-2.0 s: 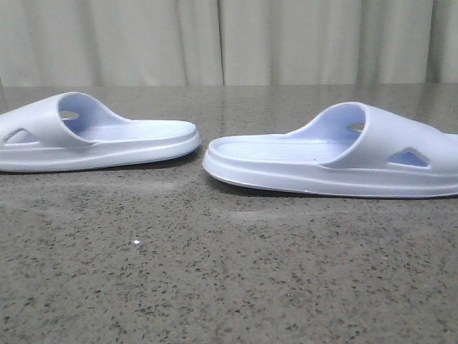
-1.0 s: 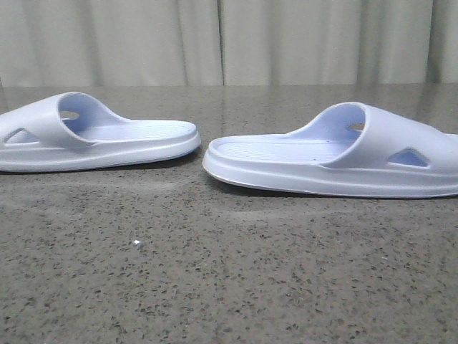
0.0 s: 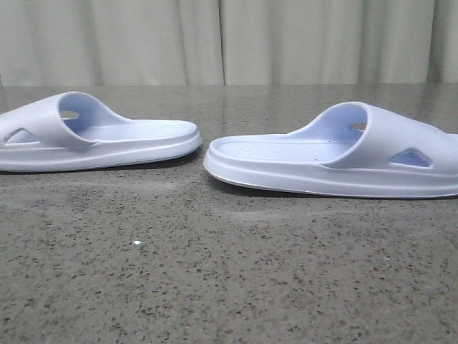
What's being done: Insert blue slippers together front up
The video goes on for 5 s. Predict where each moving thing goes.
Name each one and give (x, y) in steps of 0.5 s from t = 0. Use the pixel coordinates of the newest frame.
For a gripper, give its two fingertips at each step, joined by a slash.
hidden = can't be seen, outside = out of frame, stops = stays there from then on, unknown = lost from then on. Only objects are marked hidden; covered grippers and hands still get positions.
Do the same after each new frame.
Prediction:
pale blue slipper: (89, 136) (89, 136) (89, 136) (89, 136) (89, 136) (89, 136) (89, 136) (89, 136) (89, 136) (101, 134) (104, 132)

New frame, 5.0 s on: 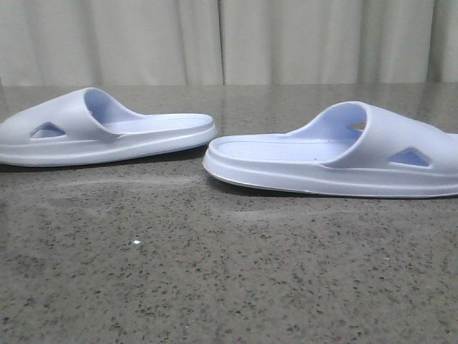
pale blue slipper: (104, 132) (106, 90) (108, 48) (109, 23) (109, 23) (110, 24) (110, 24) (111, 24) (111, 24) (117, 22) hidden
pale blue slipper: (342, 156) (342, 156) (342, 156) (342, 156) (342, 156) (342, 156) (331, 155) (328, 151) (322, 97) hidden hidden
right gripper: outside outside outside outside outside (448, 134)/(457, 188) (422, 133)/(455, 186) (434, 151)/(453, 184) outside outside outside

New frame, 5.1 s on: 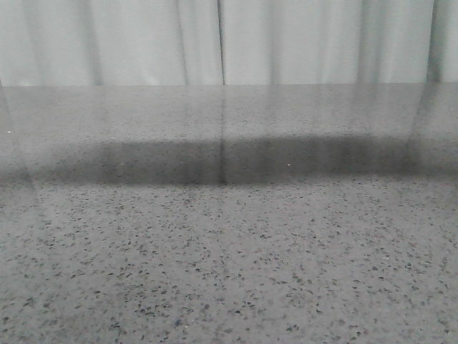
pale blue slipper: hidden hidden (240, 5) (197, 17) (178, 22) (157, 30) (190, 23) (178, 50) (185, 57) (183, 99) (181, 130)
pale blue slipper: hidden hidden hidden hidden hidden (225, 1) (304, 3) (310, 29) (304, 25) (297, 65) (290, 97)
left gripper: outside outside outside outside outside outside outside outside (67, 19)/(53, 27) (81, 60)/(65, 75) (89, 78)/(69, 111)

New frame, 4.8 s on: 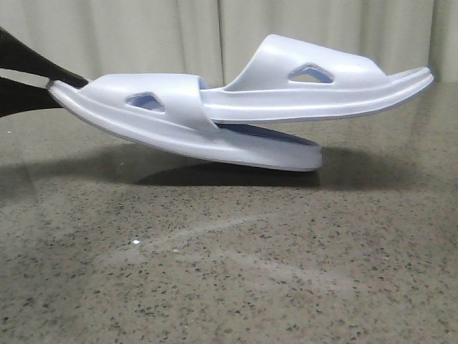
pale blue slipper: (182, 124) (180, 138) (180, 148) stops
pale blue slipper: (292, 89) (288, 110) (281, 109) stops
left gripper: (89, 84)/(73, 103) (90, 68)/(63, 123) (71, 91)/(34, 136) outside outside outside outside outside outside outside outside

